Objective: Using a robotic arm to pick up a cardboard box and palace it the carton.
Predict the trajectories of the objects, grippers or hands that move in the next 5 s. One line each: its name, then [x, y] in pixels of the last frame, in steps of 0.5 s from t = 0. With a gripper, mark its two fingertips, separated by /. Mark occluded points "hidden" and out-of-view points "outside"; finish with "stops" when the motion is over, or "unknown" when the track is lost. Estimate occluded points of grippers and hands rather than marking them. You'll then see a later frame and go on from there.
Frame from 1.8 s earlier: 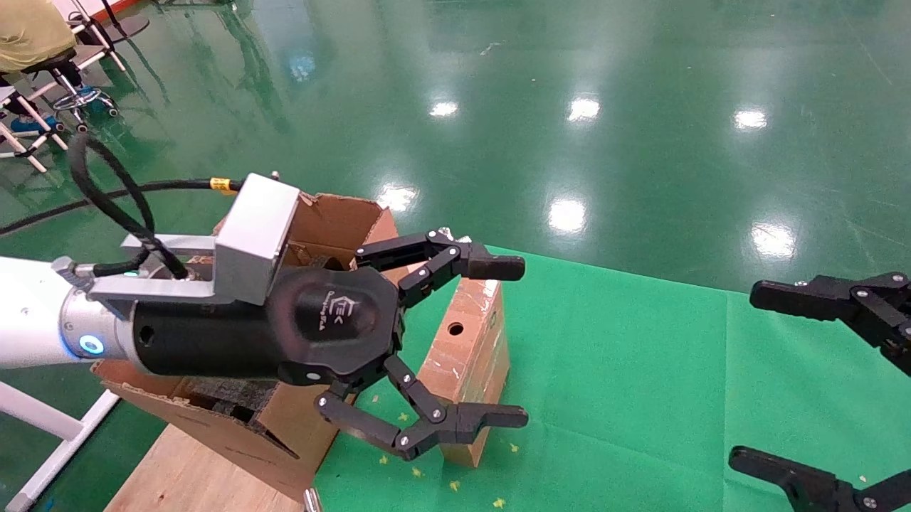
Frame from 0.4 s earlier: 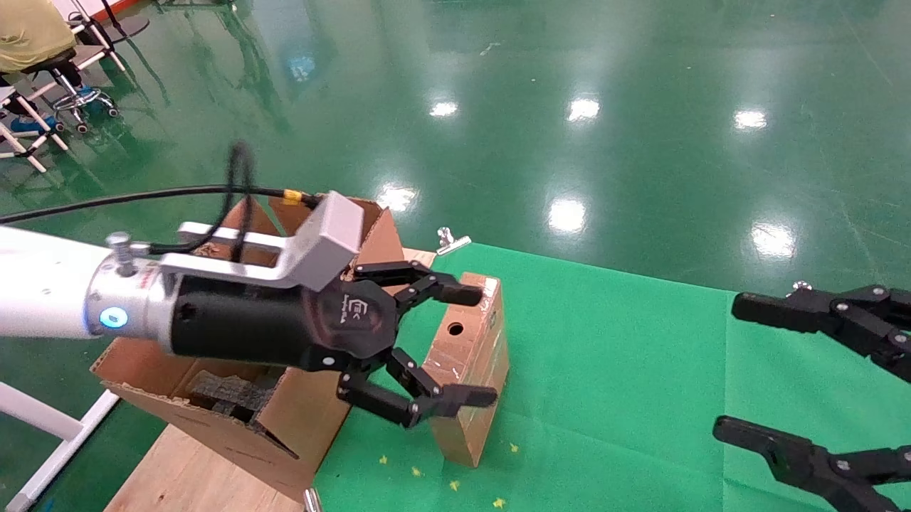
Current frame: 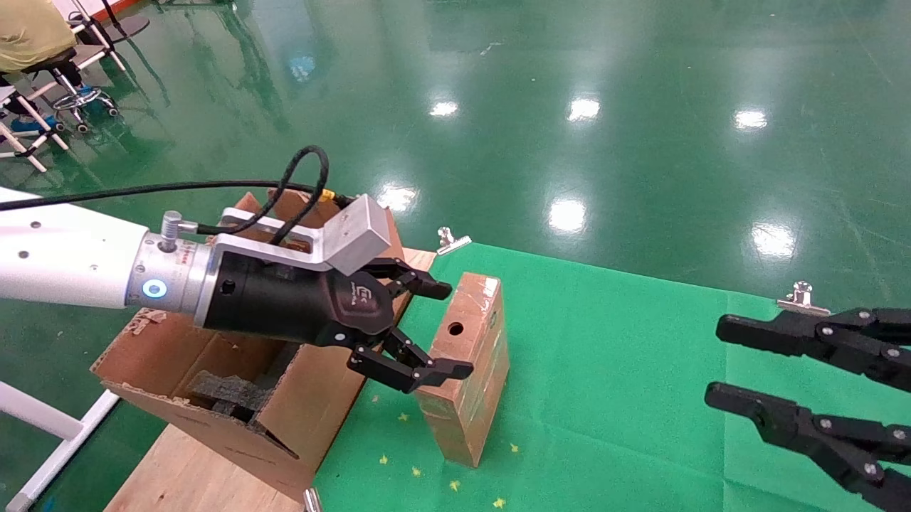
small taped cardboard box: [464, 368] [464, 368] [464, 368] [464, 368] [464, 368] [467, 372] [479, 313] [404, 154] [269, 135] [200, 220] [194, 263]
robot's left gripper: [473, 368]/[461, 299] [469, 352]/[448, 301] [481, 356]/[450, 316] [485, 375]/[454, 330] [485, 373]/[456, 332] [483, 368]/[464, 341] [485, 313]/[476, 302] [401, 95]/[393, 89] [240, 112]/[231, 108] [187, 203]/[179, 200] [184, 243]/[177, 240]
robot's right gripper: [854, 449]/[861, 371] [847, 417]/[849, 394] [847, 409]/[847, 401] [847, 409]/[848, 401] [848, 423]/[851, 389] [861, 462]/[869, 363] [886, 500]/[894, 346] [894, 511]/[901, 342] stops

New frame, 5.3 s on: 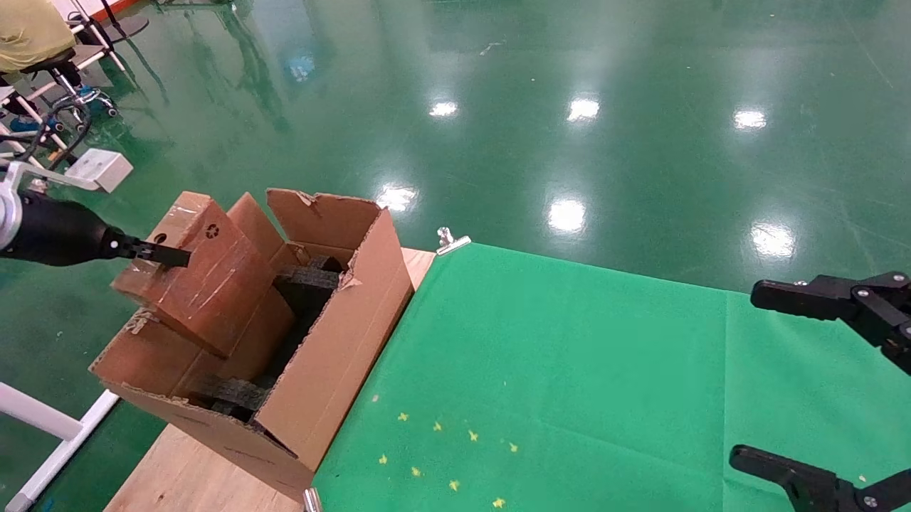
small taped cardboard box: [199, 276] [201, 289] [204, 303] [201, 310] [204, 314] [208, 317] [226, 328] [237, 338] [246, 344] [246, 344] [258, 346]
robot's left gripper: [182, 251]/[174, 248] [181, 258]/[174, 255] [189, 285]/[184, 283] [183, 296]/[179, 294] [194, 307]/[189, 305] [201, 305]/[197, 304] [218, 316]/[213, 314] [231, 330]/[227, 328] [242, 340]/[238, 338] [244, 338]/[236, 335] [251, 321]/[229, 312]

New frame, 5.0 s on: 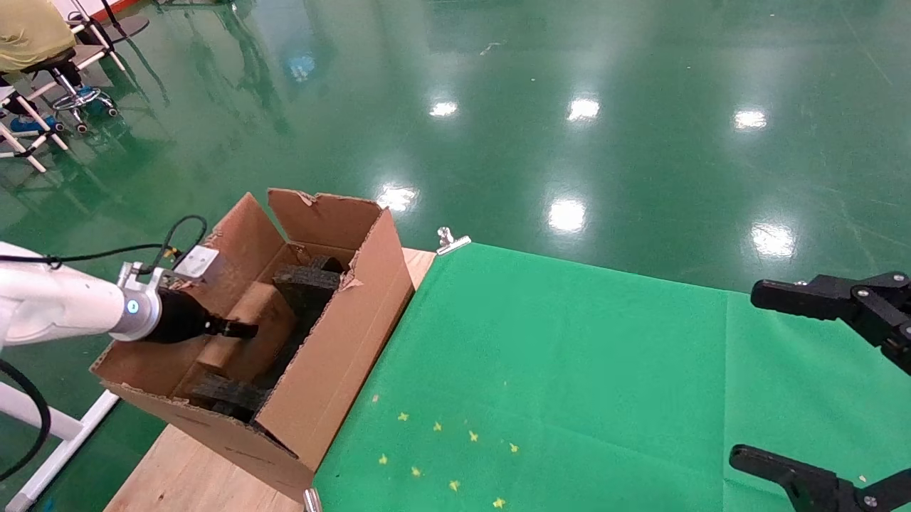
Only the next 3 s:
small taped cardboard box: [258, 346] [269, 357] [278, 367] stops
robot's left gripper: [251, 321]/[229, 312] [262, 259]/[226, 248] [324, 169]/[292, 169] [351, 156]/[325, 156] [392, 176]/[367, 159] [438, 218]/[418, 176] [483, 291]/[471, 215]

